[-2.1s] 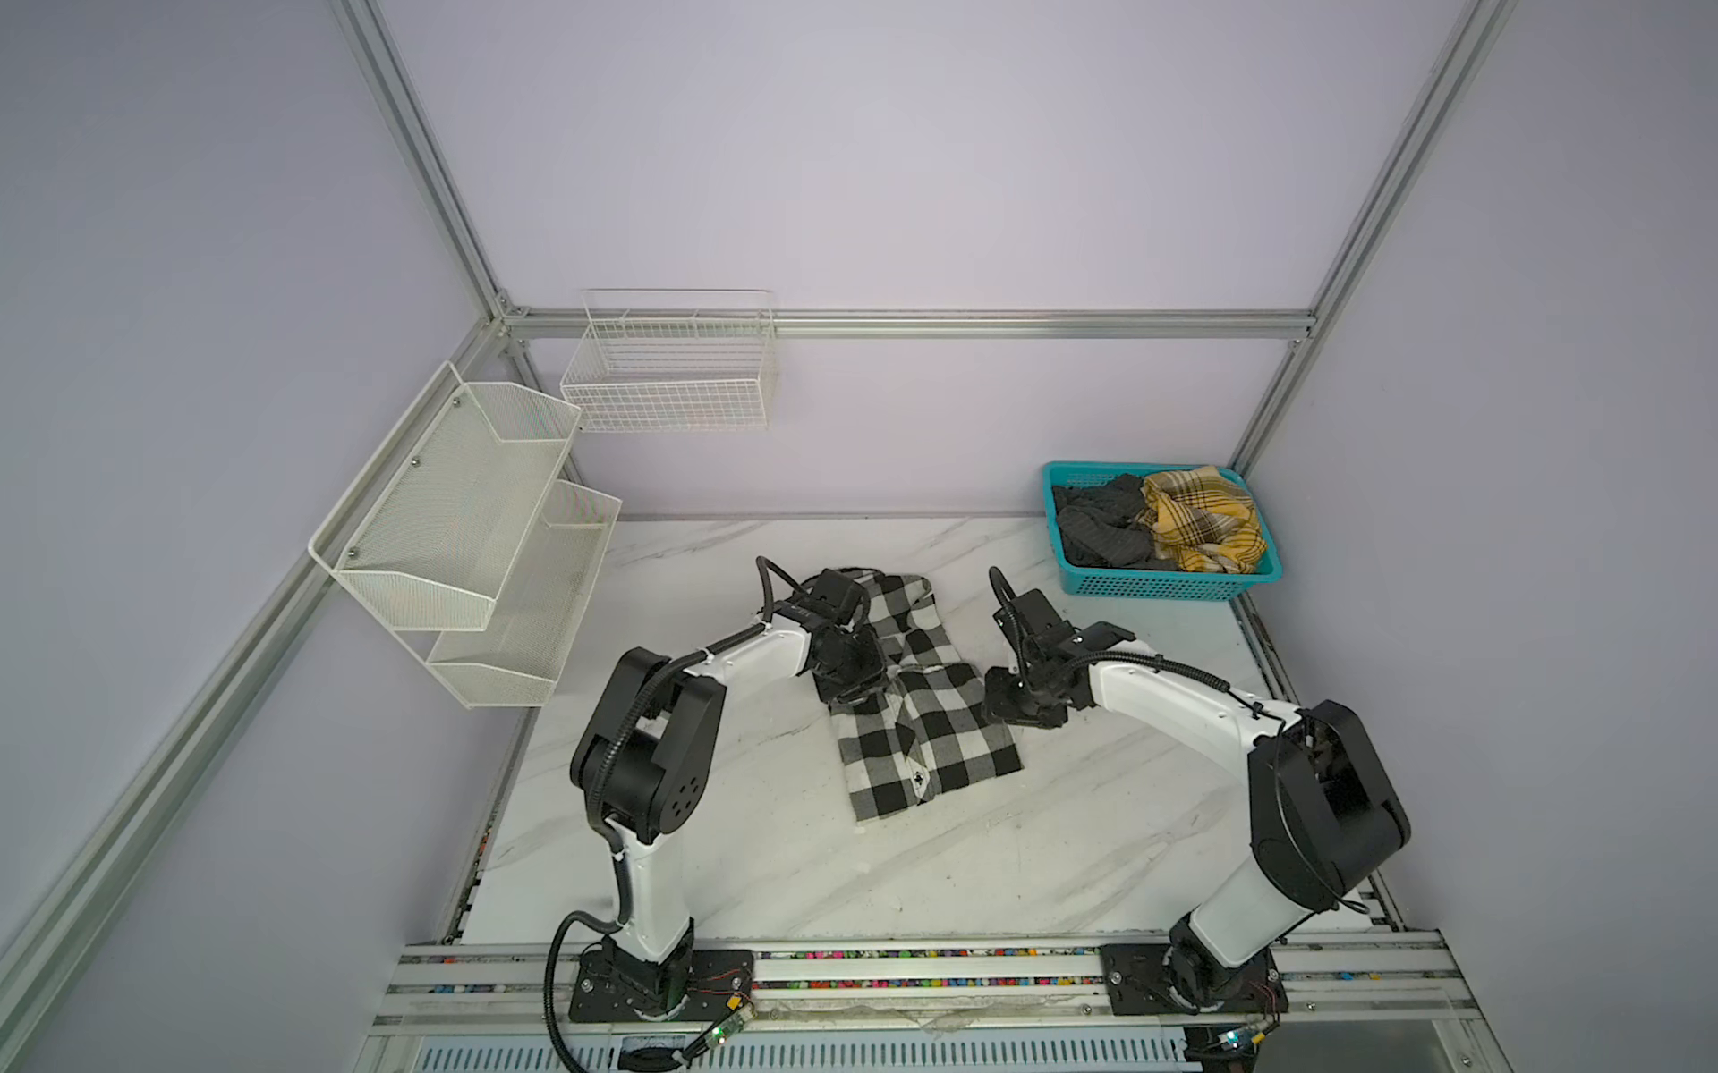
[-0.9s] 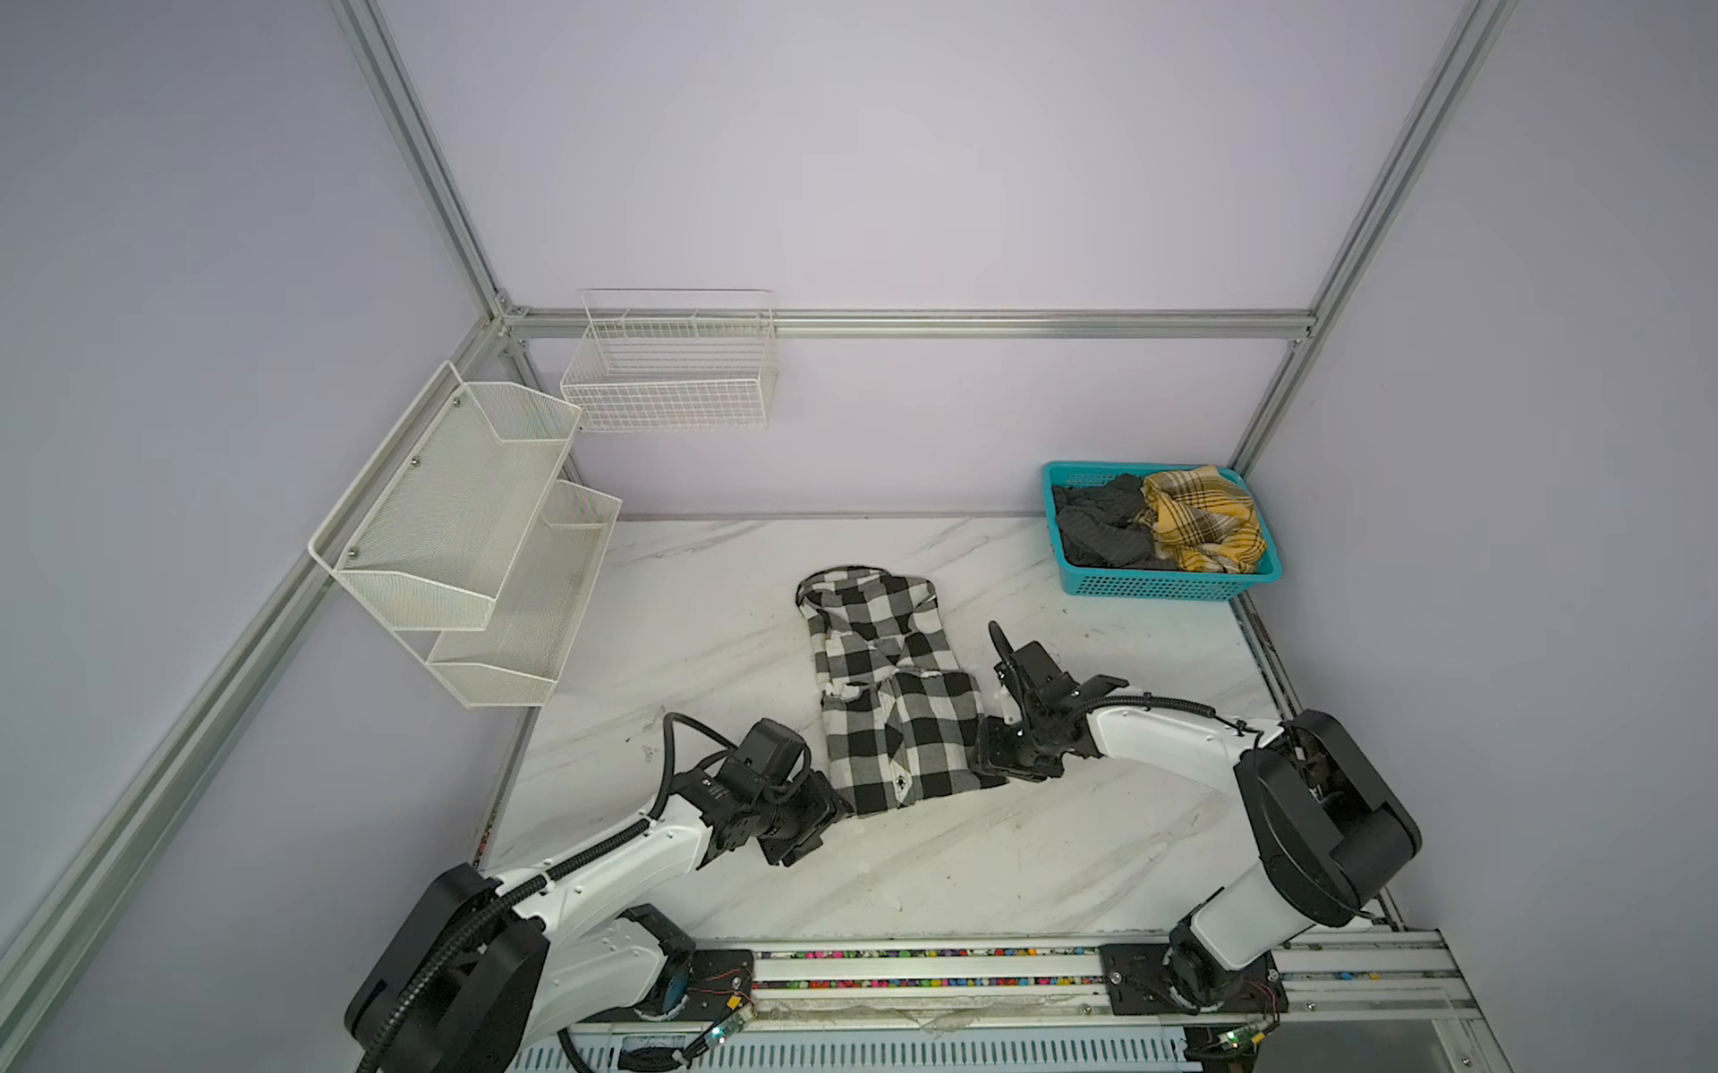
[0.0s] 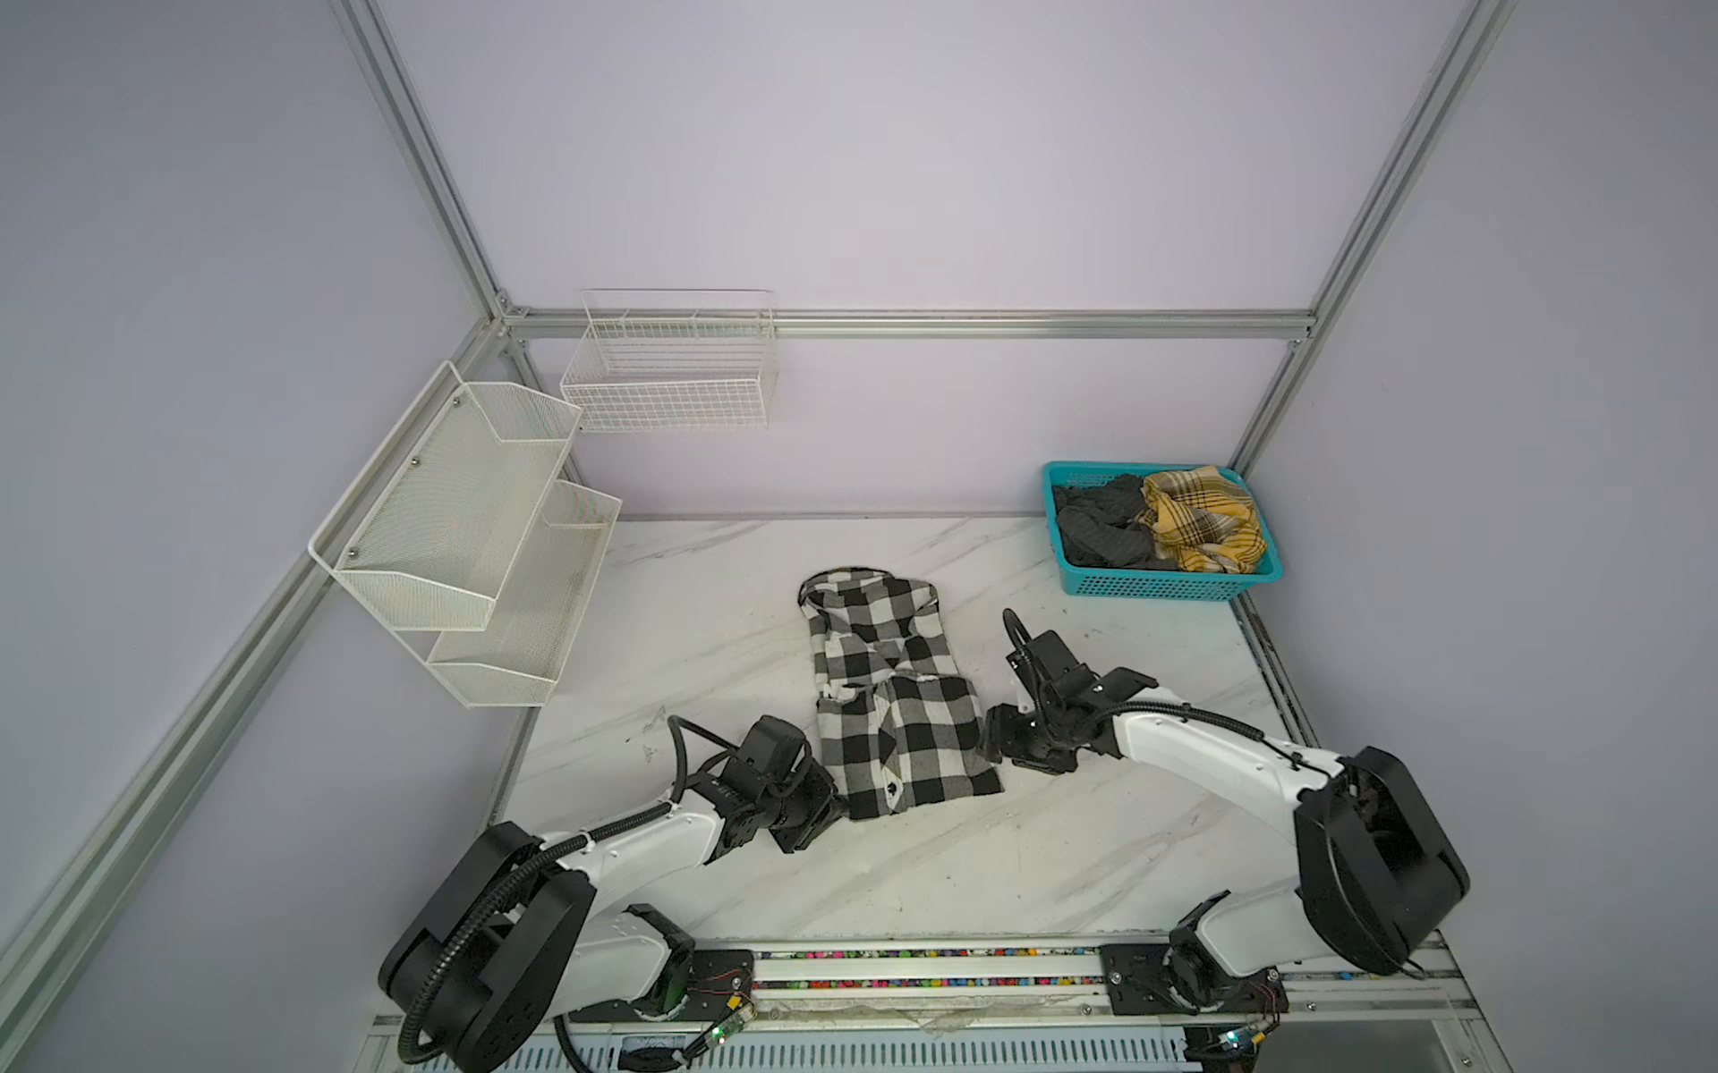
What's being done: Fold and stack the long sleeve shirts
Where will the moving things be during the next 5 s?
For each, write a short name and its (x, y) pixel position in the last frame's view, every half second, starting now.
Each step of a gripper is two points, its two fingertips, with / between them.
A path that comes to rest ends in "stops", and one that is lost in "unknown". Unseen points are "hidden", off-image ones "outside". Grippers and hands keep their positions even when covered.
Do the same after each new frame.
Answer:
black and white plaid shirt: (891, 697) (889, 700) (887, 700) (886, 700) (886, 700) (886, 700) (886, 700) (892, 699) (924, 709) (956, 719) (958, 688)
robot's left gripper: (843, 810)/(847, 806) (841, 812)/(841, 811) (837, 813)/(838, 813) (834, 816)/(836, 813) (809, 831)/(827, 805) (825, 821)/(830, 814) (826, 819)/(828, 816) (831, 804)/(831, 803) (862, 849)/(863, 848) (877, 784)/(877, 784) (906, 651)/(907, 651)
robot's right gripper: (978, 751)/(1014, 759) (984, 799)/(1015, 809) (975, 789)/(997, 797) (977, 791)/(977, 791) (979, 787)/(980, 787) (979, 787)/(980, 787) (979, 787)/(980, 787) (986, 769)/(987, 769) (1037, 814)/(1038, 814) (1044, 755)/(1045, 756) (1038, 647)/(1039, 648)

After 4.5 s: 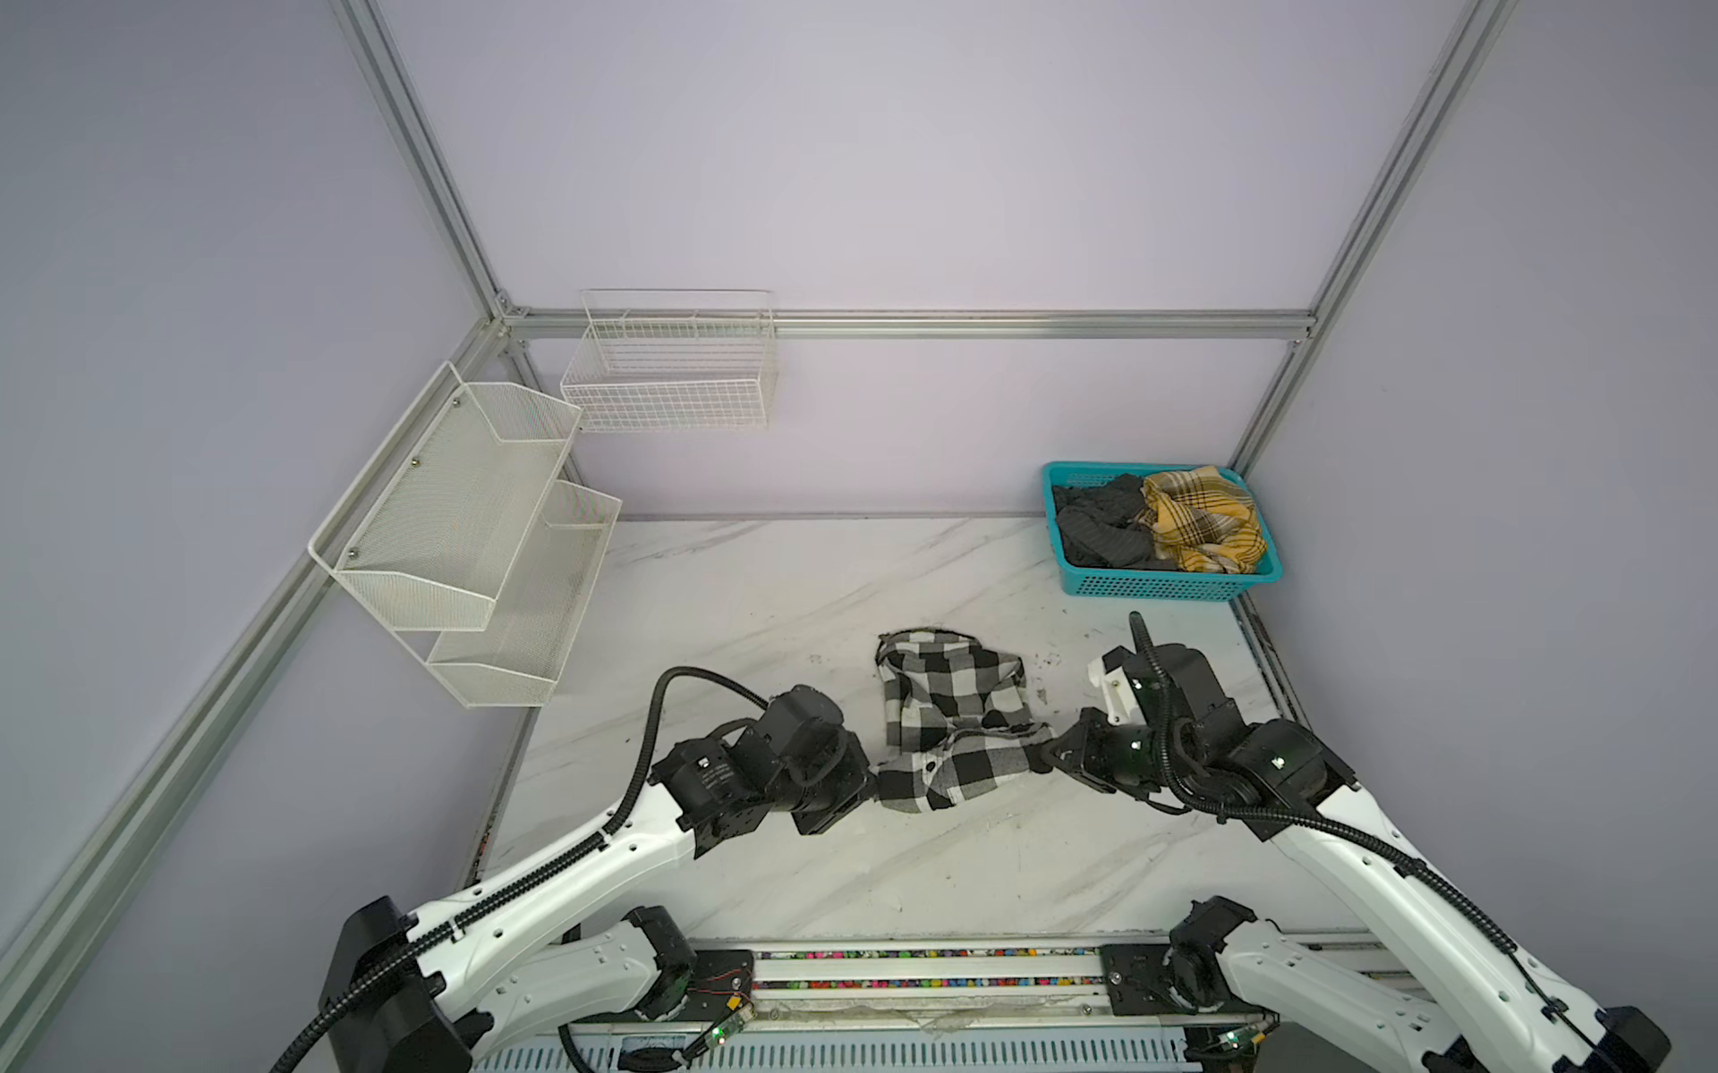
black and white plaid shirt: (956, 719) (958, 688) (960, 657) (961, 645) (960, 660) (959, 675) (958, 681) (959, 681) (945, 692) (897, 732) (897, 732)
robot's left gripper: (877, 784)/(877, 784) (906, 651)/(907, 651) (861, 585)/(894, 558) (931, 595)/(956, 579) (911, 663)/(936, 648) (871, 764)/(909, 745) (862, 622)/(902, 602) (866, 638)/(895, 621) (890, 626)/(899, 617) (844, 674)/(869, 653) (829, 679)/(854, 656)
robot's right gripper: (1044, 755)/(1045, 756) (1038, 647)/(1039, 648) (1001, 569)/(1038, 586) (980, 606)/(1008, 614) (989, 664)/(1016, 668) (963, 721)/(998, 722) (980, 632)/(1015, 641) (996, 634)/(1026, 641) (987, 644)/(1006, 649) (959, 675)/(988, 681) (956, 677)/(971, 681)

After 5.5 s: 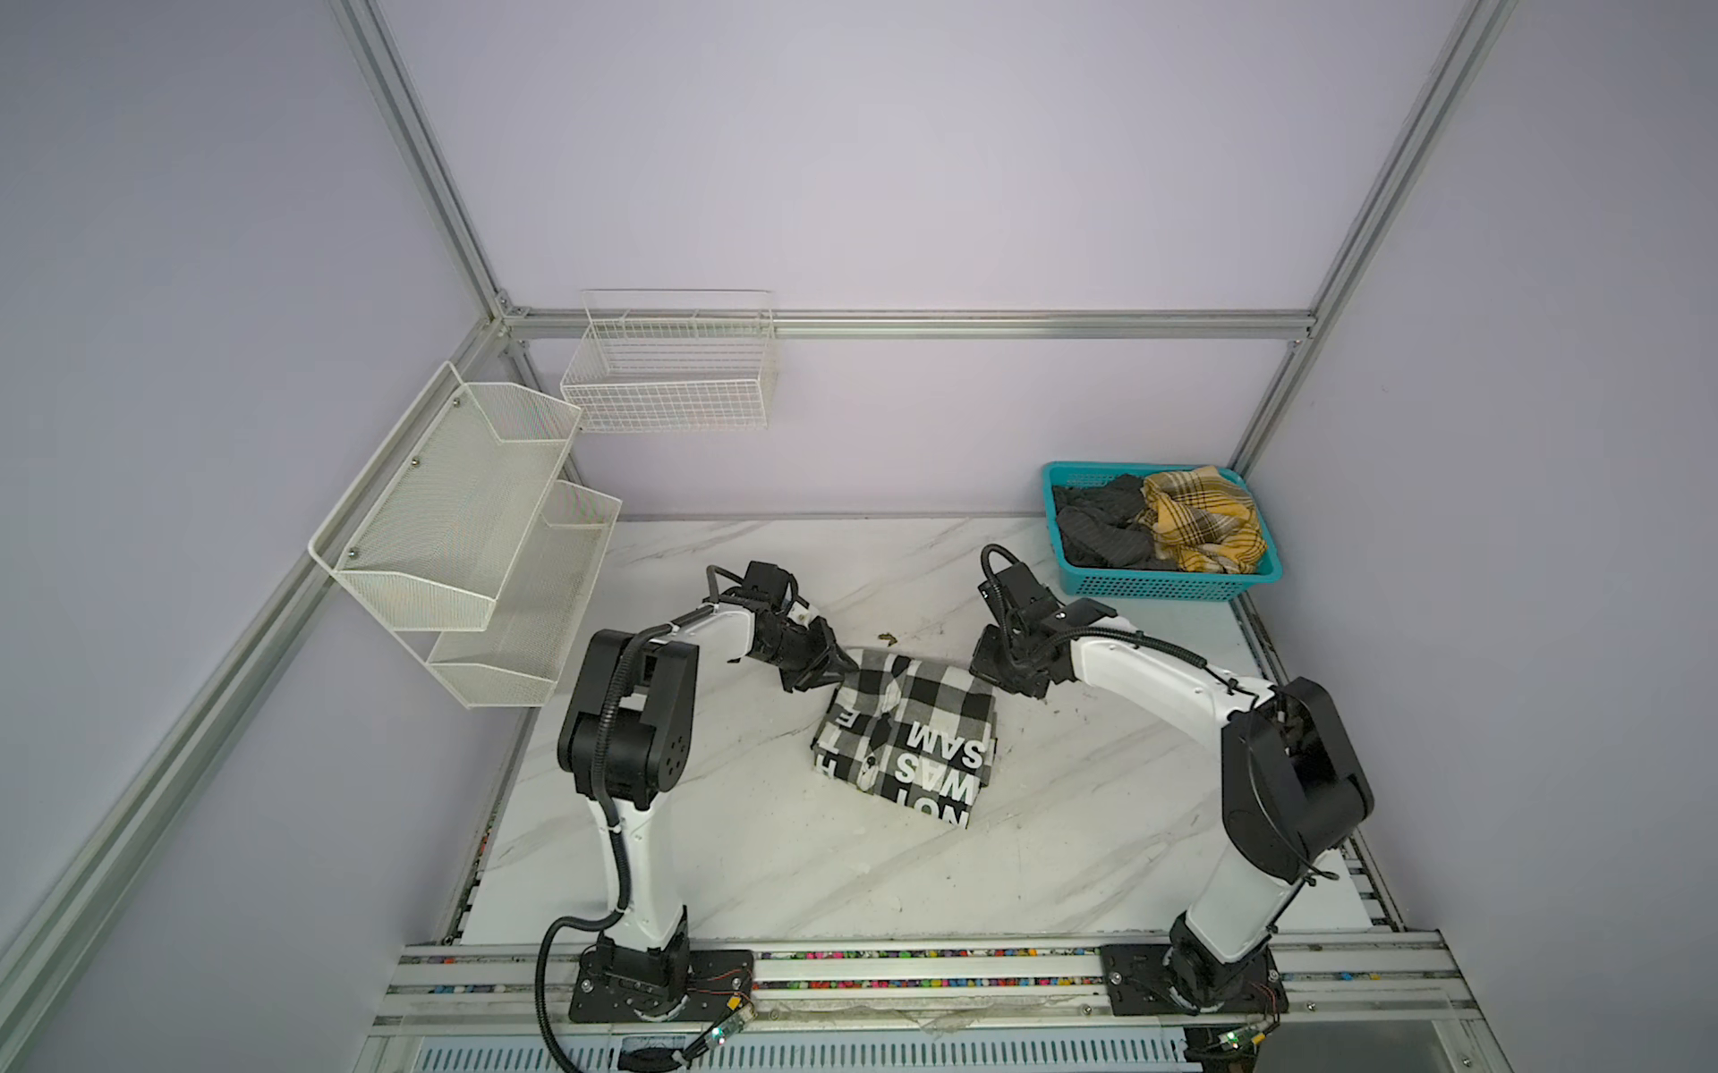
robot's left gripper: (853, 675)/(859, 669) (857, 686)/(879, 666) (817, 708)/(840, 687) (854, 669)/(864, 658) (858, 673)/(874, 655) (864, 623)/(879, 611) (884, 674)/(898, 663) (878, 654)/(899, 639) (876, 741)/(888, 735) (865, 744)/(888, 729) (803, 737)/(840, 701)
robot's right gripper: (993, 673)/(993, 673) (1001, 694)/(1001, 694) (956, 636)/(973, 640) (915, 662)/(931, 663) (919, 716)/(930, 717) (949, 623)/(961, 627) (970, 654)/(977, 656) (981, 640)/(990, 643) (988, 739)/(994, 740) (984, 735)/(992, 737) (974, 694)/(991, 699)

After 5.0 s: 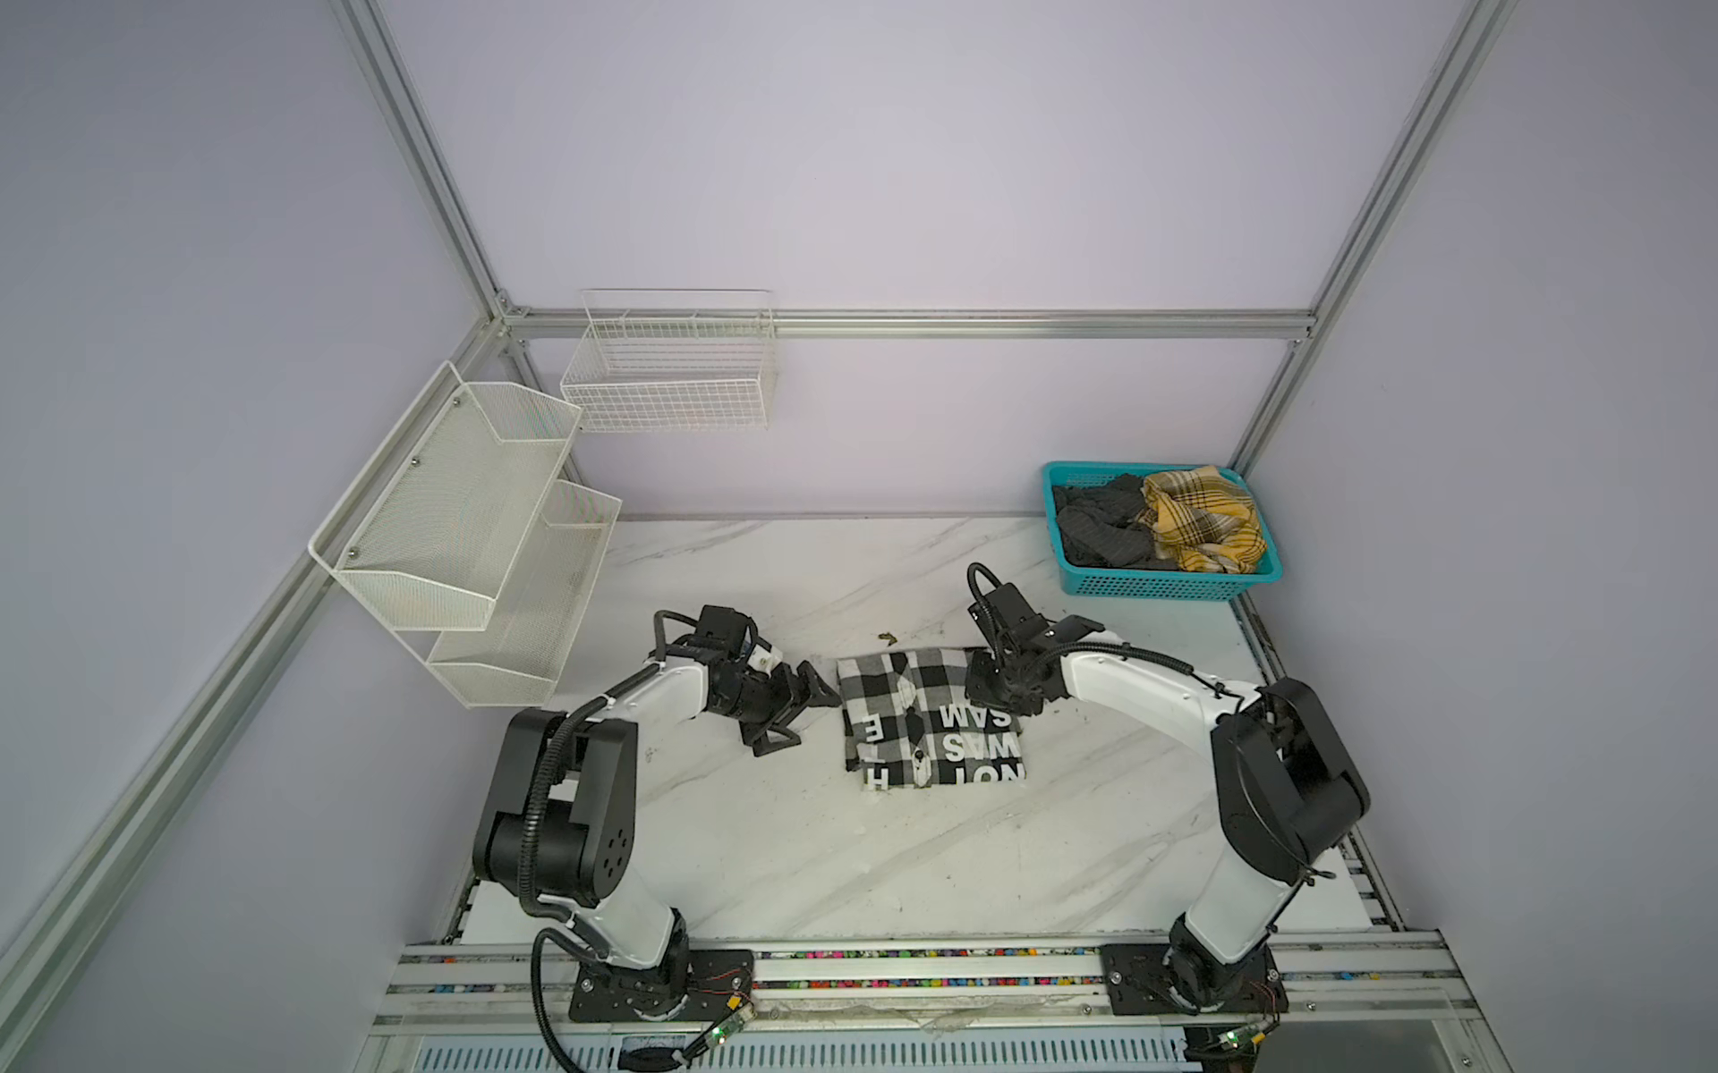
black and white plaid shirt: (929, 716) (932, 716) (935, 716) (933, 717) (913, 719) (893, 722) (875, 725) (852, 724) (819, 718) (783, 731) (805, 745)
robot's left gripper: (803, 737)/(840, 701) (827, 741)/(856, 701) (866, 726)/(889, 693) (897, 717)/(907, 701) (893, 715)/(896, 710) (851, 705)/(854, 701) (836, 722)/(839, 718) (819, 709)/(822, 706) (798, 701)/(801, 698) (711, 667)/(716, 665) (856, 718)/(885, 719)
robot's right gripper: (974, 694)/(991, 699) (986, 715)/(1000, 718) (987, 715)/(998, 718) (986, 714)/(997, 717) (986, 706)/(996, 709) (956, 664)/(966, 667) (932, 689)/(942, 690) (902, 719)/(912, 719) (868, 724)/(878, 726) (806, 735)/(822, 738) (1051, 651)/(1075, 664)

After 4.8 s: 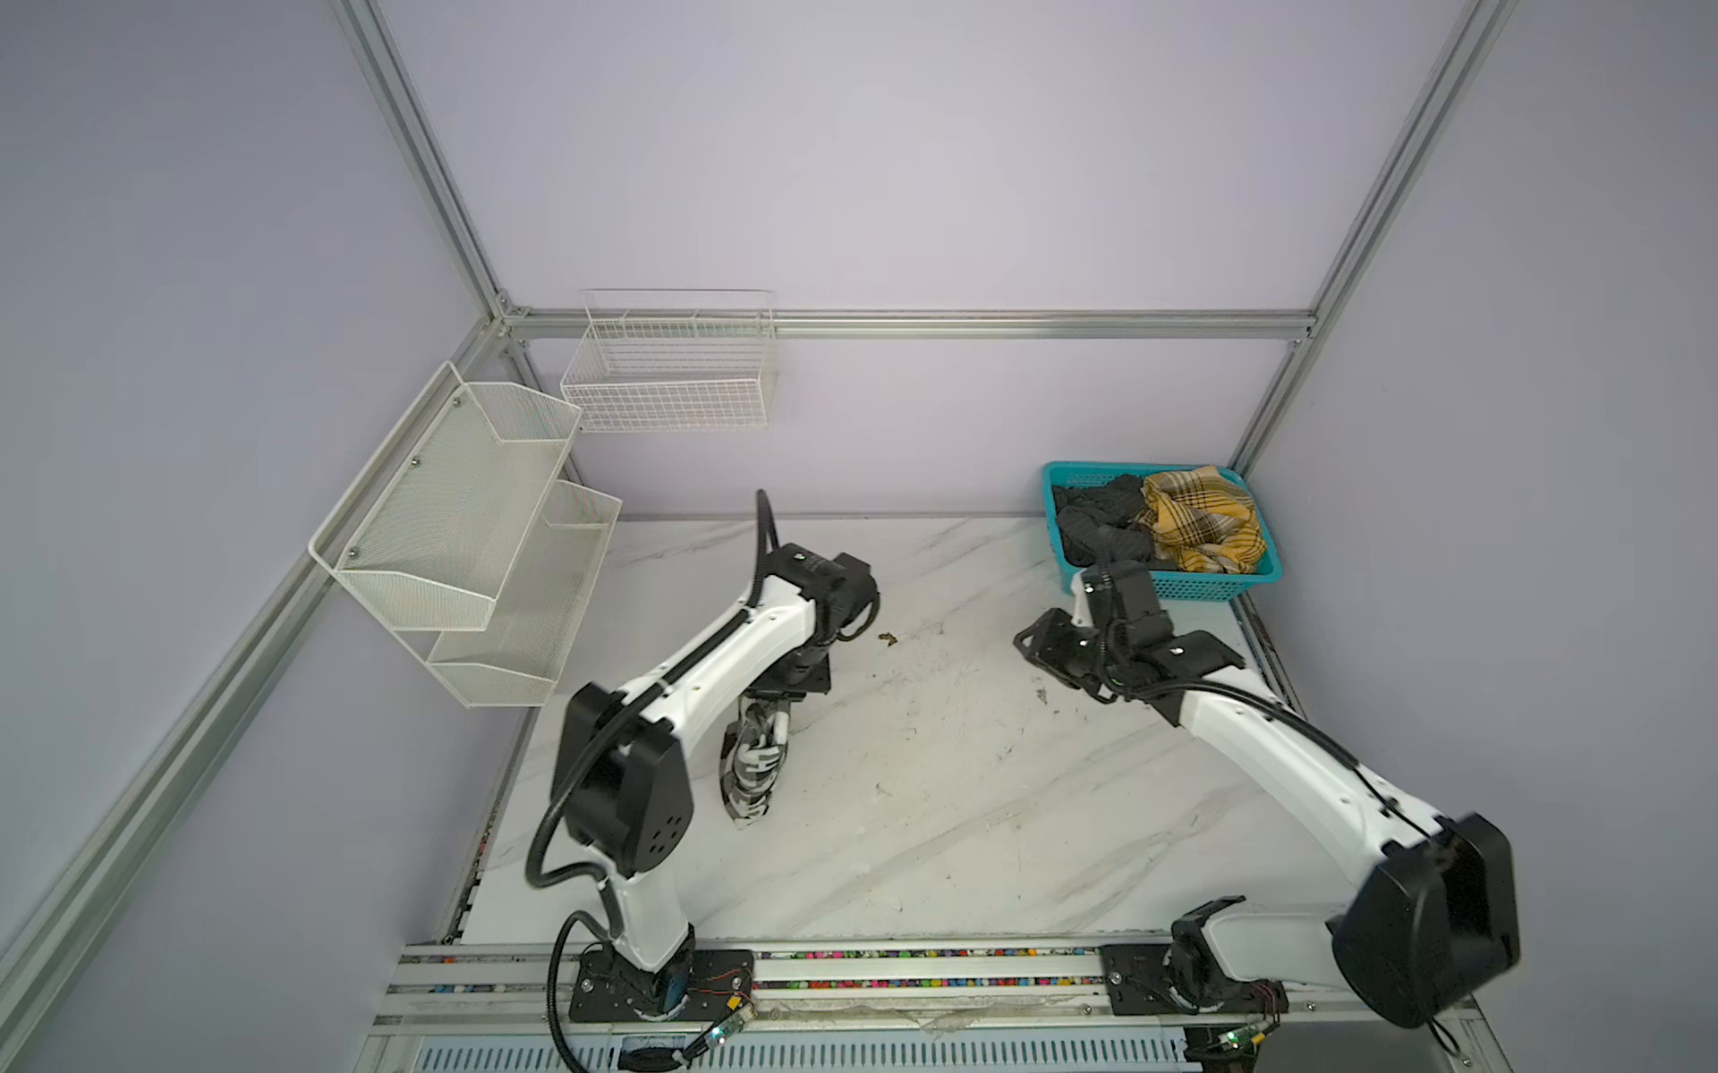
black and white plaid shirt: (760, 746) (872, 743) (872, 743) (872, 743) (872, 743) (872, 741) (872, 738) (876, 730) (883, 717) (890, 710) (891, 705)
robot's left gripper: (766, 697)/(772, 698) (959, 711)/(1024, 698) (765, 737)/(803, 705) (789, 728)/(811, 711) (795, 728)/(805, 720) (808, 725)/(808, 725) (785, 730)/(806, 716) (803, 730)/(804, 729) (799, 697)/(821, 683) (814, 696)/(830, 686) (831, 657)/(859, 643)
robot's right gripper: (1010, 644)/(1028, 655) (1081, 643)/(1113, 657) (956, 697)/(987, 704) (912, 715)/(940, 722) (915, 694)/(944, 698) (908, 737)/(933, 743) (915, 677)/(943, 681) (923, 692)/(924, 692) (936, 642)/(937, 642) (926, 646)/(931, 647) (926, 660)/(960, 666)

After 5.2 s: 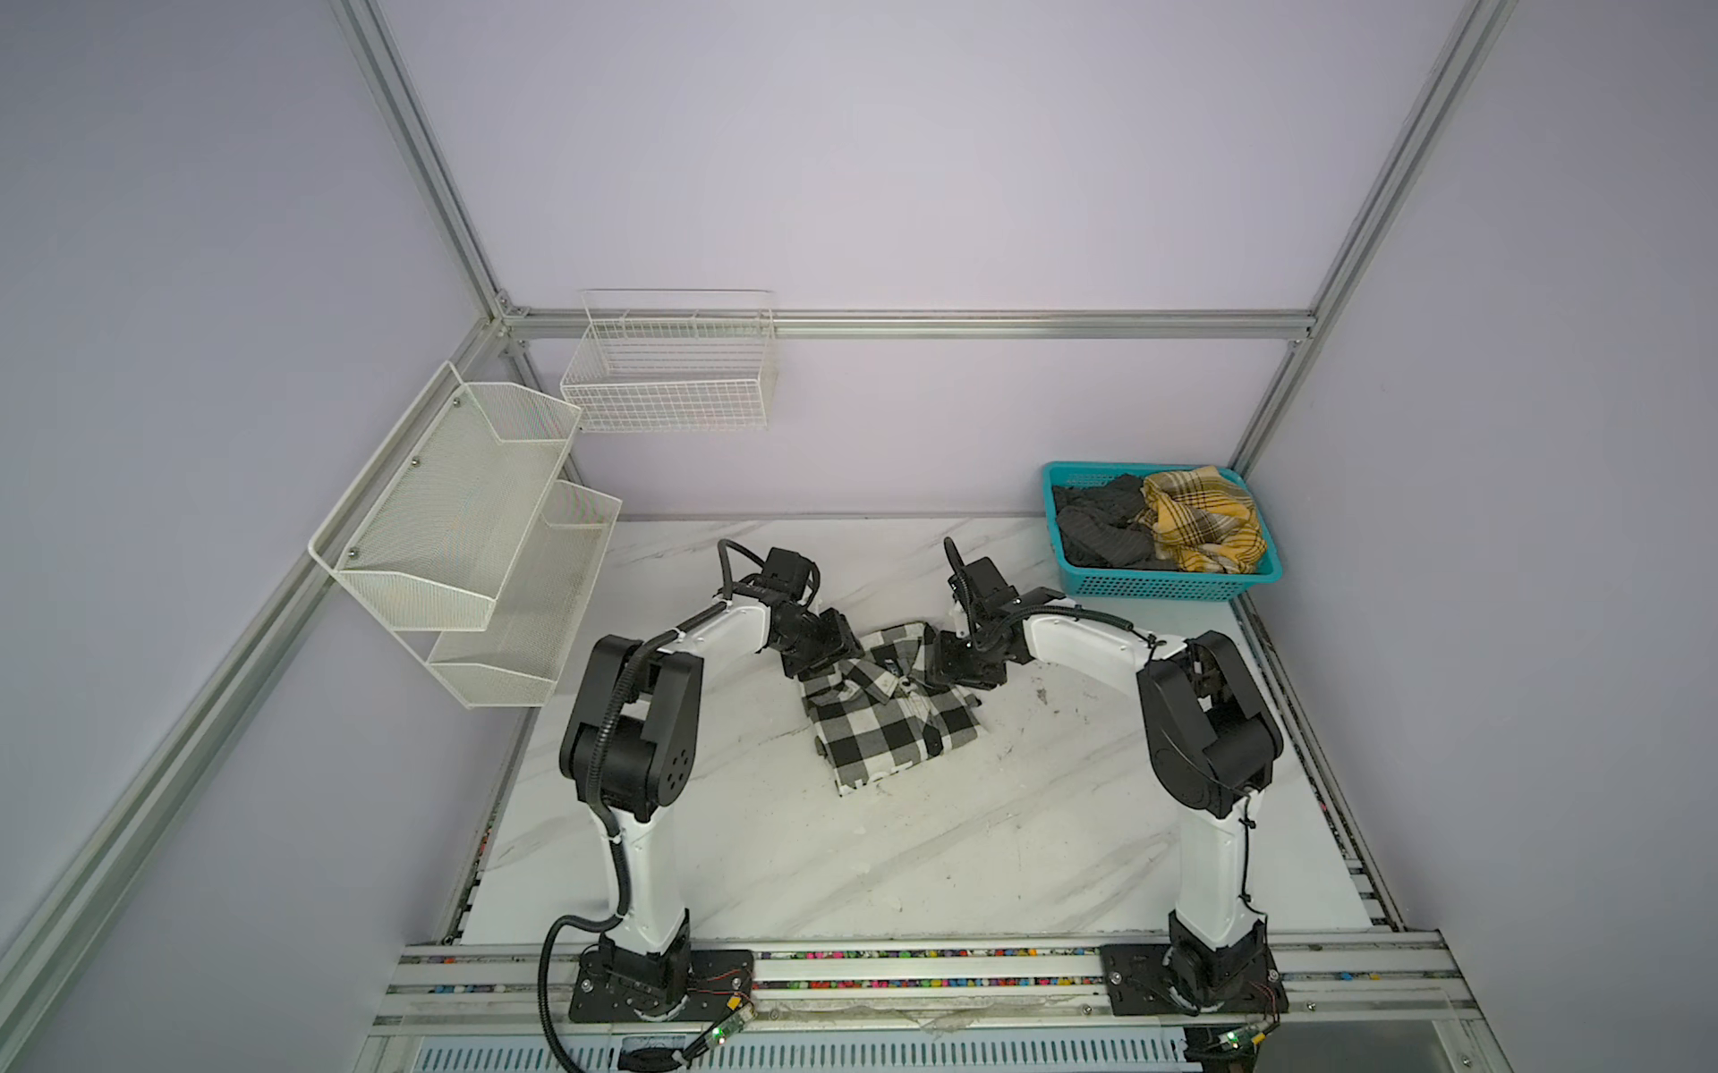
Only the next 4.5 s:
black and white plaid shirt: (891, 705) (878, 703) (859, 692) stops
robot's left gripper: (838, 667)/(864, 652) (850, 657)/(850, 656) (829, 644)/(830, 644) (817, 652)/(839, 634) (796, 667)/(796, 667) (807, 680)/(807, 679) (787, 639)/(808, 623) (750, 691)/(783, 667) (758, 701)/(789, 678) (774, 713)/(800, 692)
robot's right gripper: (927, 677)/(952, 681) (916, 695)/(942, 703) (892, 692)/(920, 710) (899, 682)/(932, 702) (914, 683)/(926, 689) (905, 695)/(907, 696) (899, 667)/(923, 673) (907, 704)/(945, 715) (893, 717)/(932, 731) (893, 718)/(908, 724)

